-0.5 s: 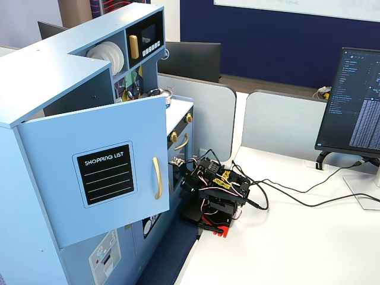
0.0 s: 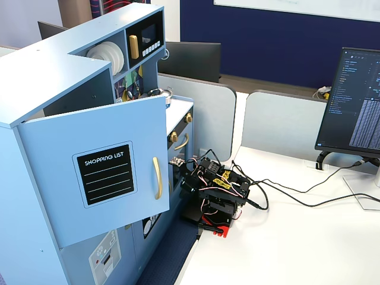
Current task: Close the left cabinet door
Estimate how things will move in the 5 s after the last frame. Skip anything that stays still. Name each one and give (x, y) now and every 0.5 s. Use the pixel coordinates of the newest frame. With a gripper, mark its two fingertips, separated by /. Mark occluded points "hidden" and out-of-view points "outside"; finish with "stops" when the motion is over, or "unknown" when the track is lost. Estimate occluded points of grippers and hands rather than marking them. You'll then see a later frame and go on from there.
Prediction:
blue cabinet door with shopping list: (101, 167) (101, 167) (101, 167) (100, 166) (97, 164) (95, 161) (88, 157) (76, 153) stops
black robot gripper: (179, 195)/(181, 199) (183, 208)/(187, 212) (186, 221)/(194, 226) (181, 227)/(189, 232) (161, 220)/(169, 226) (142, 213)/(148, 220) (124, 201)/(128, 208) (112, 183)/(114, 191) (121, 183)/(123, 190) (151, 184)/(152, 190) (172, 188)/(173, 192)

